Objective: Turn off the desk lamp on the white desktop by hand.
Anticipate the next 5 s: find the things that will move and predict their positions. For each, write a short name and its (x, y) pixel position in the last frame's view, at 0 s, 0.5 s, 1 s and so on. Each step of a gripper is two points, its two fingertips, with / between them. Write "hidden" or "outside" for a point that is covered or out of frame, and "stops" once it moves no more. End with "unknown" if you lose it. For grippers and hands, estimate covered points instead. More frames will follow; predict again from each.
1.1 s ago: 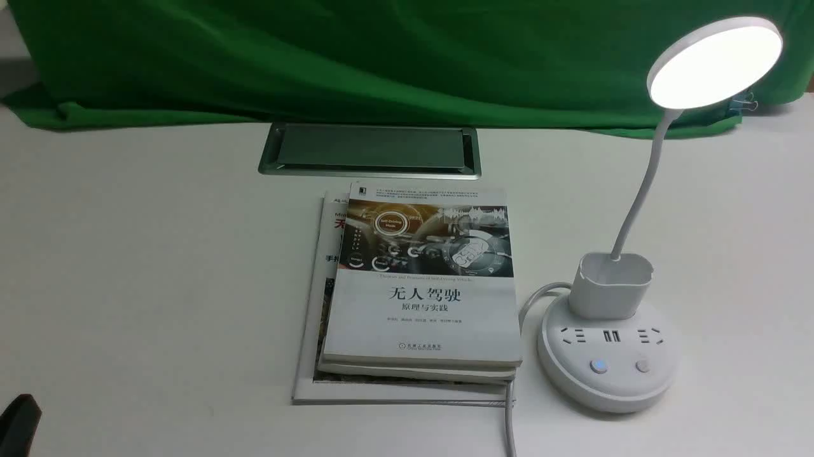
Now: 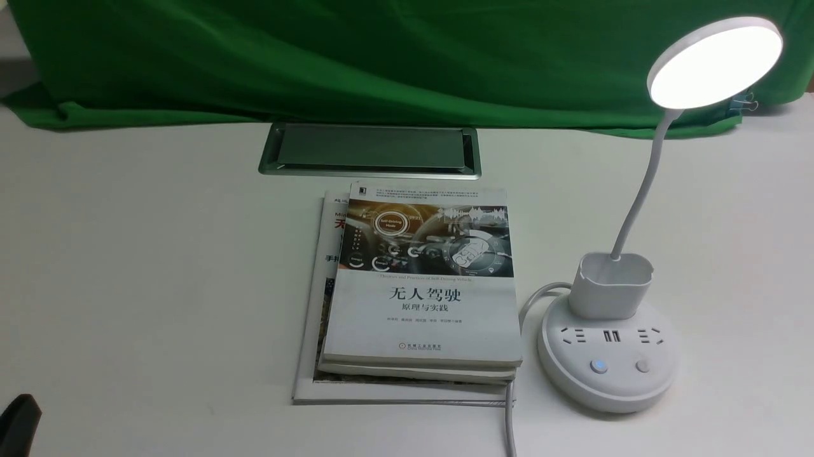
robot's right gripper: outside outside outside outside (696, 398)/(700, 397) (653, 369)/(656, 369) (639, 363)/(642, 363) (637, 367)/(639, 367) (641, 341)/(644, 340) (634, 363)/(637, 362) (686, 352)/(689, 351)

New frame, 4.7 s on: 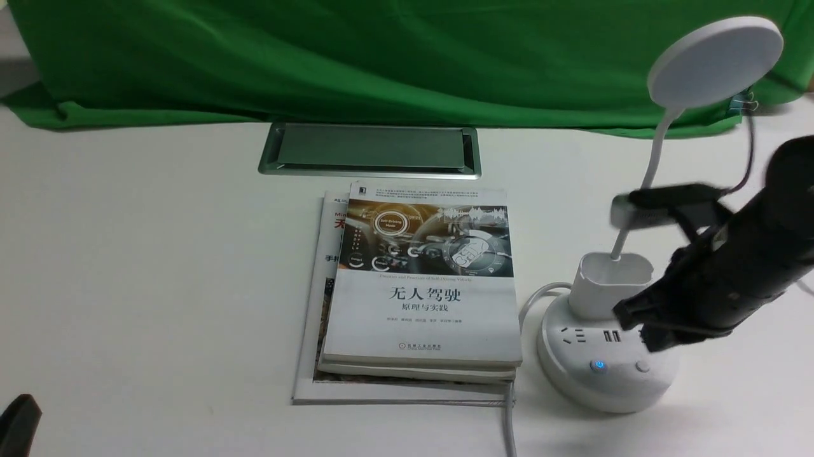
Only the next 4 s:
robot's right gripper: (646, 345)/(649, 344) (731, 367)/(734, 367) (807, 284)/(811, 283) outside outside stops

